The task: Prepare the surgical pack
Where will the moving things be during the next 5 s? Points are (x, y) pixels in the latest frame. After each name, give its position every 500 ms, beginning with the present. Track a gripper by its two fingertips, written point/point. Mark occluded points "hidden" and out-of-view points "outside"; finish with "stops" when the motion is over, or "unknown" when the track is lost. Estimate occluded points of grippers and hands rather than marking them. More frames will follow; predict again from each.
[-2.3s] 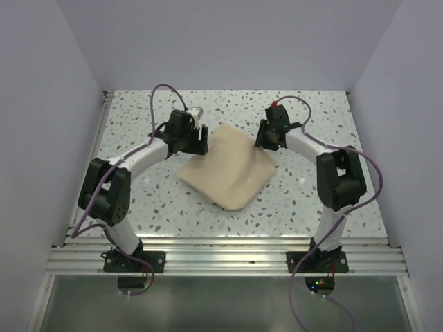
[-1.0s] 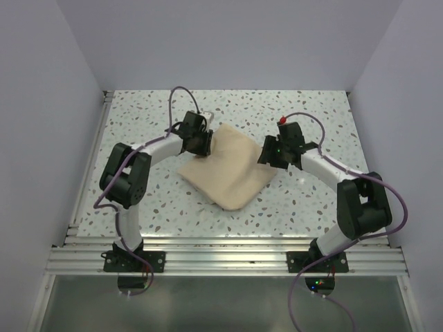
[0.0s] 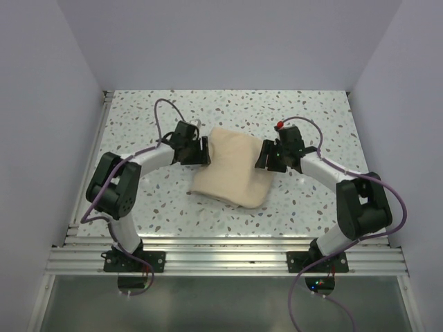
beige cloth-wrapped pack: (233, 168) (233, 168) (235, 173) (238, 178) (240, 182) (240, 181) stops
robot's left gripper: (195, 162)/(210, 162) (197, 160)/(210, 162) (211, 162)/(213, 163) (215, 178)/(217, 178) (217, 184)/(218, 183) stops
robot's right gripper: (256, 166)/(268, 168) (256, 166)/(267, 168) (256, 169)/(267, 171) (258, 169)/(269, 171) (260, 169)/(271, 171) (263, 179)/(267, 179) (261, 189)/(276, 188) (259, 197)/(276, 200) (254, 189)/(266, 197) (257, 180)/(268, 189) (257, 176)/(267, 186)

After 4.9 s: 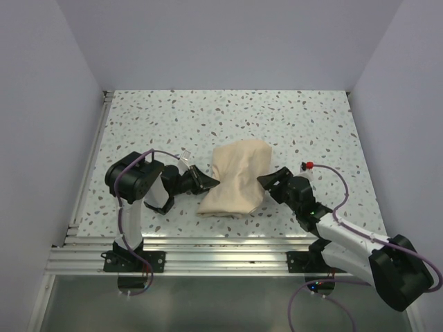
beige cloth-wrapped pack: (238, 178) (237, 178) (236, 179) (235, 179) (231, 177) (226, 173) (226, 173) (229, 174) (233, 174) stops
robot's right gripper: (258, 177)/(266, 185) (255, 174)/(263, 185) (259, 173)/(259, 173) (258, 177)/(258, 177) (243, 167)/(243, 167) (236, 165)/(236, 165) (236, 166)/(237, 167) (243, 180)/(246, 181) (253, 179)/(261, 182) (254, 186)/(265, 186) (240, 196)/(248, 192)

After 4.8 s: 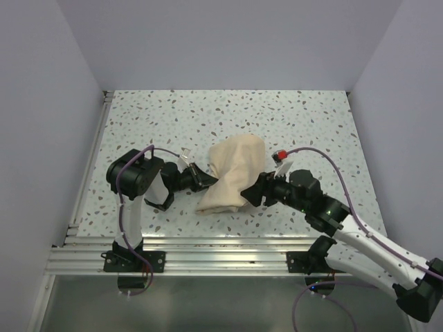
robot's right gripper: (242, 192)/(253, 188) (239, 201)/(239, 201) (232, 205)/(233, 204) (247, 193)/(260, 191) (259, 166)/(267, 167) (258, 146)/(262, 147) (259, 150)/(262, 151) (264, 150)/(266, 151) (250, 195)/(250, 195) (250, 197)/(250, 197) (239, 202)/(239, 202)

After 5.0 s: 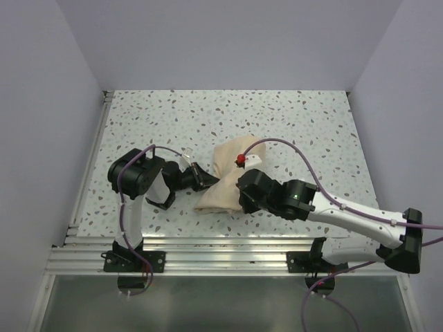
robot's right gripper: (240, 200)/(240, 200) (235, 212)/(235, 212) (254, 195)/(254, 195) (238, 205)/(238, 205) (244, 204)/(244, 204) (265, 196)/(265, 196) (263, 192)/(263, 192) (249, 184)/(249, 184) (233, 183)/(233, 183) (228, 181)/(228, 181) (226, 180)/(226, 180)

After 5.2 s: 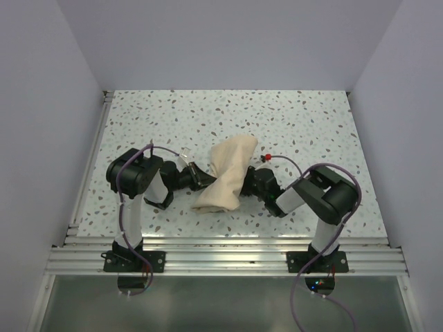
beige cloth-wrapped pack: (228, 174) (228, 174) (229, 174) (229, 174) (230, 174) (231, 175) (234, 178) (247, 184) (255, 190) stops
robot's left gripper: (217, 181)/(218, 180) (217, 181)/(218, 180) (217, 181)/(218, 180) (217, 181)/(218, 180) (217, 181)/(217, 180) (217, 180)/(217, 180) (218, 180)/(219, 180) (227, 180)/(228, 180) (231, 181)/(239, 182) (226, 172)/(236, 174) (230, 190)/(231, 190)
robot's right gripper: (226, 179)/(227, 180) (242, 175)/(242, 175) (243, 186)/(243, 186) (228, 183)/(228, 183) (245, 185)/(245, 185) (263, 184)/(263, 184) (274, 179)/(274, 179) (285, 181)/(285, 181) (294, 178)/(294, 178) (273, 166)/(277, 167) (242, 158)/(242, 158)

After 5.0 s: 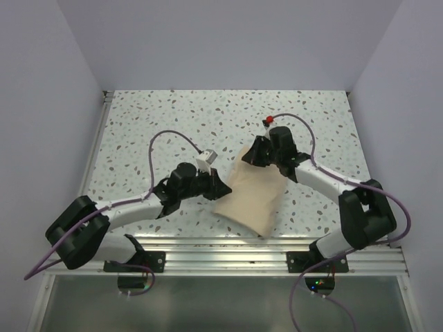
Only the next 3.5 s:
robot's left gripper: (230, 189)/(231, 190) (227, 210)/(227, 210) (216, 206)/(218, 207) (240, 210)/(242, 213) (265, 217)/(266, 219) (256, 234)/(257, 236) (244, 210)/(246, 213) (177, 171)/(193, 170)
robot's right gripper: (243, 158)/(243, 158) (242, 151)/(242, 151) (246, 143)/(246, 143) (271, 151)/(271, 151) (265, 163)/(265, 163) (263, 162)/(263, 162) (274, 140)/(277, 142) (300, 152)/(319, 156)

